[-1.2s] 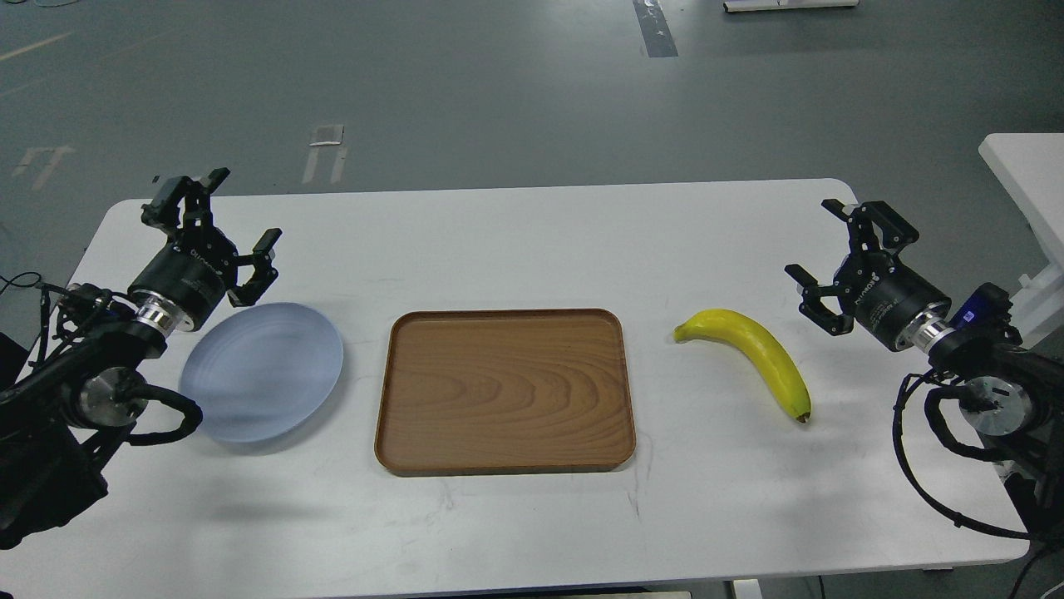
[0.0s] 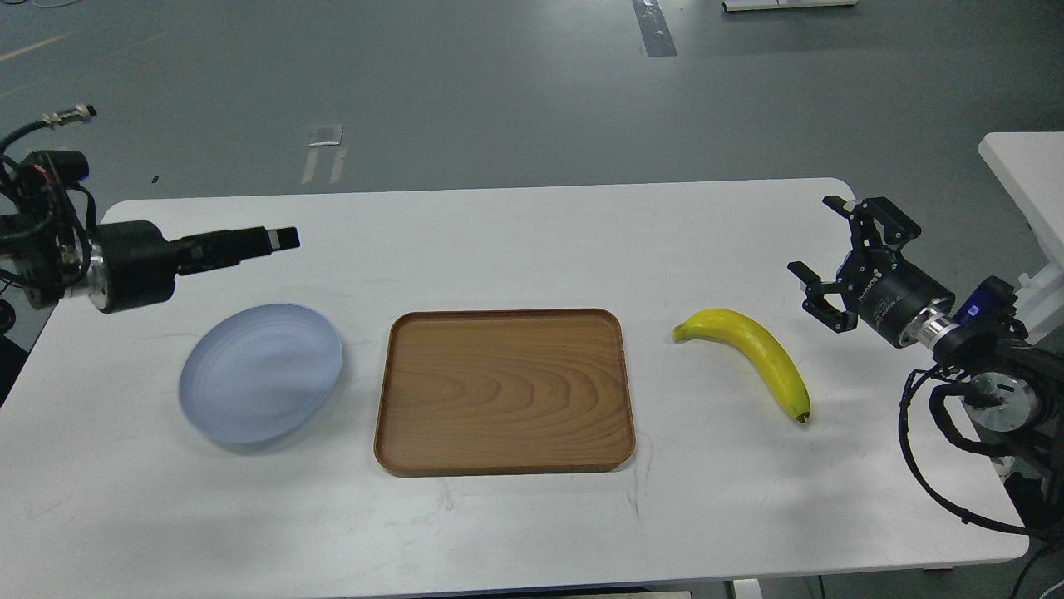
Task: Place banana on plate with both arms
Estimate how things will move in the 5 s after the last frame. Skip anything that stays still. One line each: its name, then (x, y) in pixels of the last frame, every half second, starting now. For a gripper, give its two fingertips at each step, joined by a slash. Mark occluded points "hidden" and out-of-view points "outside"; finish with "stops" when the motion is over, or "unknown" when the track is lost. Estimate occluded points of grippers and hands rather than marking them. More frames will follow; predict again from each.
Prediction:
light blue plate: (261, 373) (261, 373) (259, 372) (259, 364) (341, 335) (506, 313) (549, 368) (545, 374) stops
robot's left gripper: (297, 213)/(260, 229) (219, 336)/(165, 333) (209, 367)/(176, 366) (194, 365)/(194, 365) (239, 283)/(239, 283) (465, 265)/(465, 265) (511, 317)/(511, 317) (503, 327)/(496, 323) (527, 297)/(479, 282) (402, 138)/(404, 197) (258, 152)/(297, 210)
robot's right gripper: (833, 197)/(797, 257) (828, 201)/(793, 261) (829, 200)/(793, 261) (826, 198)/(791, 259) (829, 197)/(794, 257) (832, 197)/(796, 257) (856, 192)/(819, 254) (856, 193)/(819, 254) (857, 191)/(821, 253) (855, 193)/(818, 255) (838, 186)/(839, 242)

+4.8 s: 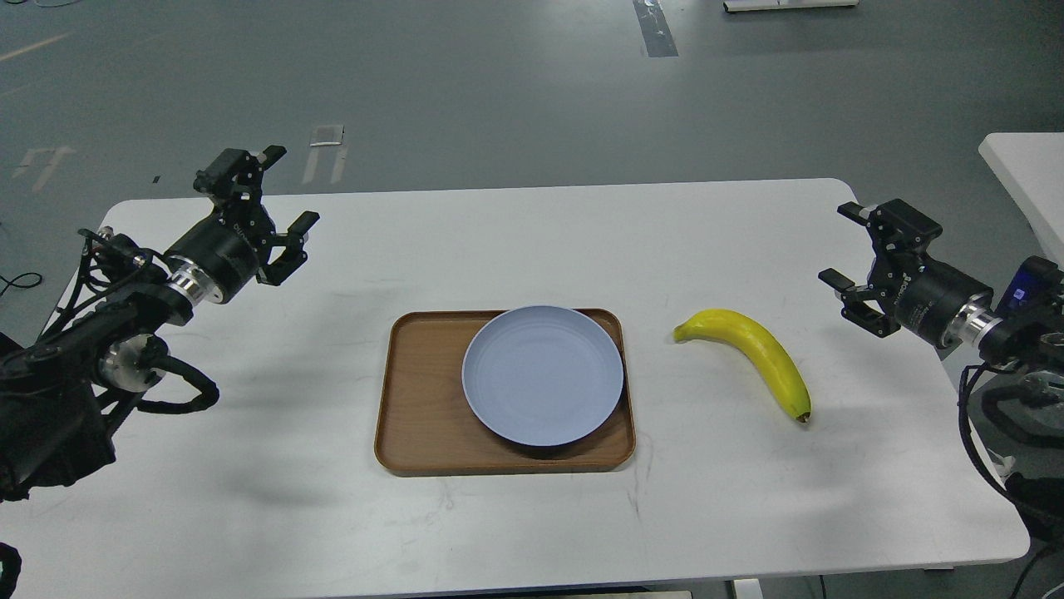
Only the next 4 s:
yellow banana: (755, 349) (755, 349) (755, 349) (759, 318) (766, 276) (690, 259) (630, 298) (571, 337) (547, 353)
robot's left gripper: (272, 146)/(307, 206) (262, 145)/(301, 203) (261, 144)/(301, 203) (254, 142)/(294, 201) (256, 141)/(296, 199) (260, 132)/(300, 191) (258, 124)/(299, 184) stops
robot's right gripper: (847, 204)/(827, 266) (784, 233)/(824, 252) (760, 339)/(808, 314) (762, 364)/(773, 356) (780, 327)/(780, 327) (688, 265)/(688, 265) (568, 333)/(568, 333) (554, 351)/(576, 324) (546, 267)/(593, 239)

